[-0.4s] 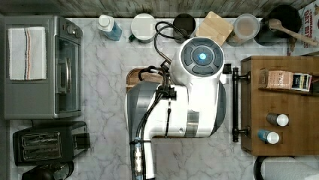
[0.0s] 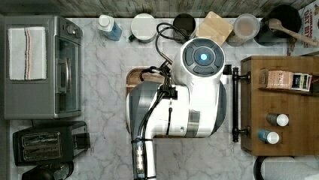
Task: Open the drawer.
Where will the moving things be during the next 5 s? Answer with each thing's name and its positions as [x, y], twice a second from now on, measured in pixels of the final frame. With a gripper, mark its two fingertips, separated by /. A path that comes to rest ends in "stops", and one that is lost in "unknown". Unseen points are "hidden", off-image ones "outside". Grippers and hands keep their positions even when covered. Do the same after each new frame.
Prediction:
gripper: [191, 91]/[172, 74] [195, 83]/[171, 73] [211, 81]/[187, 76] [232, 91]/[208, 86] [254, 96]/[230, 90] [265, 97]/[240, 91] [256, 95]/[232, 91] [251, 95]/[228, 94] [243, 100]/[221, 99] [239, 100]/[219, 99] [232, 103]/[213, 103]

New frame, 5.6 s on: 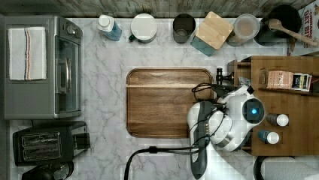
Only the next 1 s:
wooden drawer with black handle: [260, 105] [238, 105] [224, 105]
gripper: [223, 104]/[203, 101] [199, 102]/[180, 101] [187, 105]/[167, 104]

